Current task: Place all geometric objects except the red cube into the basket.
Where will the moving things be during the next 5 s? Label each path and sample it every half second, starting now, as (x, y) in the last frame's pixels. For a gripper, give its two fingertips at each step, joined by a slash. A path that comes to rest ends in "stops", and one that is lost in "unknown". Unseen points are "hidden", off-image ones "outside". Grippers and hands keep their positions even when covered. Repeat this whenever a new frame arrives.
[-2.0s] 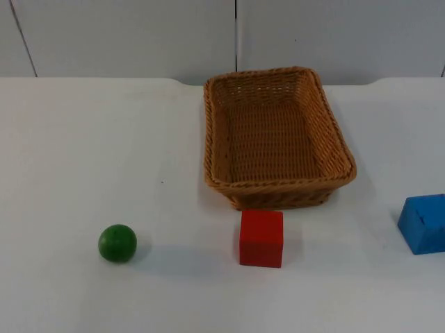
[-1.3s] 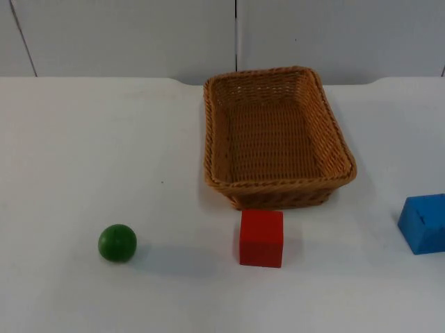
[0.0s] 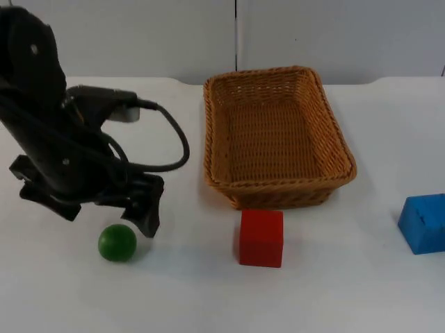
green ball: (118, 243) (117, 243) (119, 220) (152, 126) (234, 119) (253, 147) (249, 156) (239, 157) stops
robot's left gripper: (83, 215)/(145, 227) (87, 240)/(144, 252) (103, 241)/(132, 246) (140, 118)/(169, 124) (227, 118)/(252, 126) (247, 143)/(271, 152) (240, 132)/(285, 146) (168, 69)/(220, 75) outside/(57, 100) outside outside

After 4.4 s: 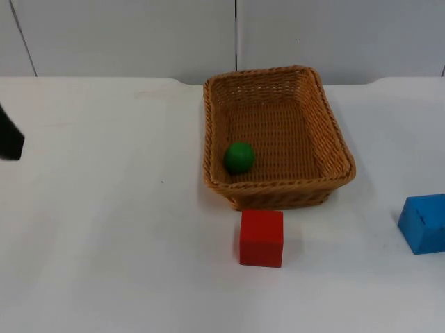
blue cube: (428, 224) (428, 224) (428, 224) (428, 224) (428, 224) (439, 164) (444, 119) (365, 72) (290, 83) (282, 129) (282, 129)
robot's right gripper: outside outside outside (425, 183)/outside (399, 227)/outside (423, 172)/outside outside (358, 69)/(388, 63) (265, 84)/(289, 78) (254, 117)/(296, 104) outside

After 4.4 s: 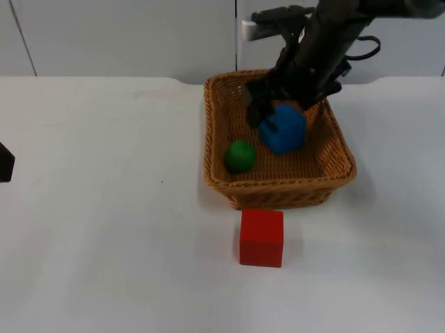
robot's right gripper: (257, 118)/(294, 107) (267, 11)/(320, 2) outside outside outside outside outside outside outside outside outside

